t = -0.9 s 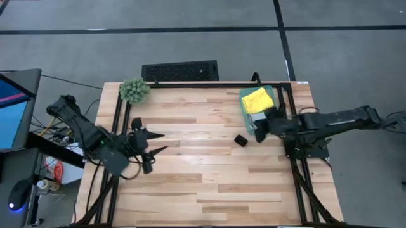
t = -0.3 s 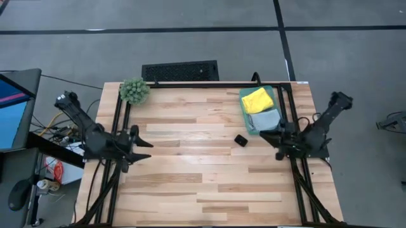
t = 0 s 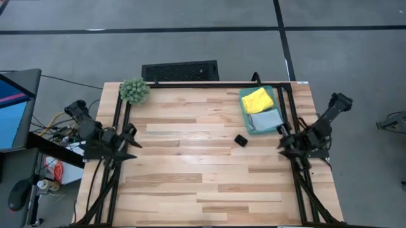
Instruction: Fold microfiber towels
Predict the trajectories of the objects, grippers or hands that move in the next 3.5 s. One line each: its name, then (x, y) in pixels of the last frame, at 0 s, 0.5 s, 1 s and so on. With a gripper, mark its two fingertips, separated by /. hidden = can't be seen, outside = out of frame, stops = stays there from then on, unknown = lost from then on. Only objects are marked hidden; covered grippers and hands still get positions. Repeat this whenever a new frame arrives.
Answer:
robot's left gripper: (144, 147)/(139, 156) (152, 155)/(148, 164) stops
robot's right gripper: (280, 153)/(278, 148) (252, 139)/(252, 135) (250, 130)/(251, 127) stops

